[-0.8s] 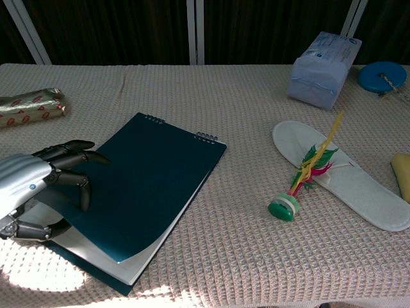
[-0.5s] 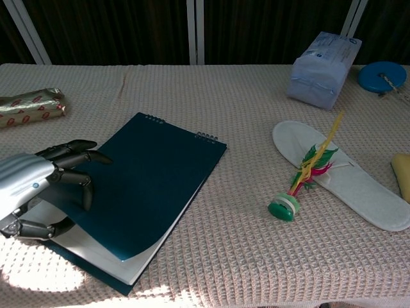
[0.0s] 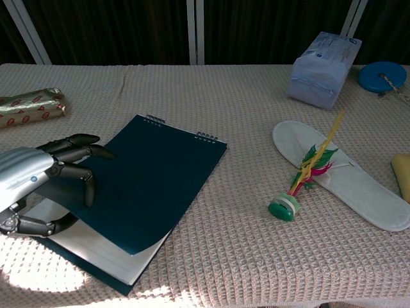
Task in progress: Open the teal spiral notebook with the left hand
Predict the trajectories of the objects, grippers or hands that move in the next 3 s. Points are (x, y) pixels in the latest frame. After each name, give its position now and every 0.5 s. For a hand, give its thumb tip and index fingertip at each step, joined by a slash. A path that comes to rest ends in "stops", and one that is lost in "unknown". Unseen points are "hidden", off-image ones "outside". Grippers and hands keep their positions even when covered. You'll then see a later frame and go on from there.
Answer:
teal spiral notebook: (129, 196) (104, 212) (104, 193) (127, 173) (135, 162) (136, 172) (137, 180)
silver and black robot hand: (79, 215)/(89, 206) (40, 225)/(54, 214) (118, 115)/(122, 99) (188, 76)/(191, 65) (210, 37)/(209, 27) (199, 53)/(208, 16) (190, 66)/(208, 8)

